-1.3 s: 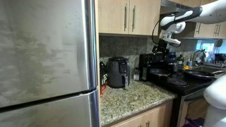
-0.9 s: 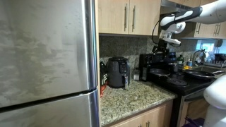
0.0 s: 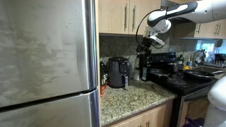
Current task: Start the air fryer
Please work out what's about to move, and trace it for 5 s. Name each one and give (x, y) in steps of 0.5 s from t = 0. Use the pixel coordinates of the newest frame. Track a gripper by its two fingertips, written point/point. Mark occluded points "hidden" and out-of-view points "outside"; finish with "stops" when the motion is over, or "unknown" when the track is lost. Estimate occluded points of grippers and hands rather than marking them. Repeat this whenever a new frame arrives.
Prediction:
gripper: (145, 61)/(138, 58) (140, 68)/(133, 66) (129, 76)/(122, 75) (126, 74)/(120, 73) (124, 74)/(118, 73) (123, 74)/(117, 73) (122, 74)/(116, 73) (122, 74)/(115, 73) (124, 70)/(118, 69) (127, 64)/(121, 63) (126, 73)/(120, 71)

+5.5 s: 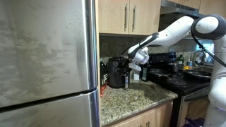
gripper: (125, 73)/(118, 71) (122, 74)/(116, 72) (122, 70)/(116, 68) (123, 72)/(116, 70) (123, 72)/(117, 70) (124, 72)/(118, 70) (131, 63)/(124, 61) (130, 66)/(123, 63) (126, 67)/(120, 64) (124, 67)/(118, 64) (124, 69)/(117, 65)

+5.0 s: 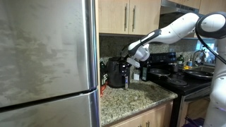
gripper: (124, 69)/(117, 65) (124, 69)/(117, 66) (123, 69)/(116, 66) (123, 69)/(116, 66) (131, 66)/(124, 64) (135, 65)/(127, 63) (139, 69)/(131, 68) (138, 70)/(130, 69) (140, 74)/(132, 74) (136, 73)/(129, 72) (136, 73)/(128, 72)

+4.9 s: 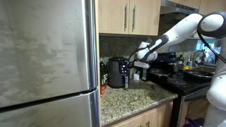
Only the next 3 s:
gripper: (136, 73)/(128, 71) (135, 73)/(127, 72) (133, 73)/(126, 72) (133, 73)/(126, 72) (134, 72)/(126, 72) (142, 69)/(134, 70) (150, 62)/(141, 61)

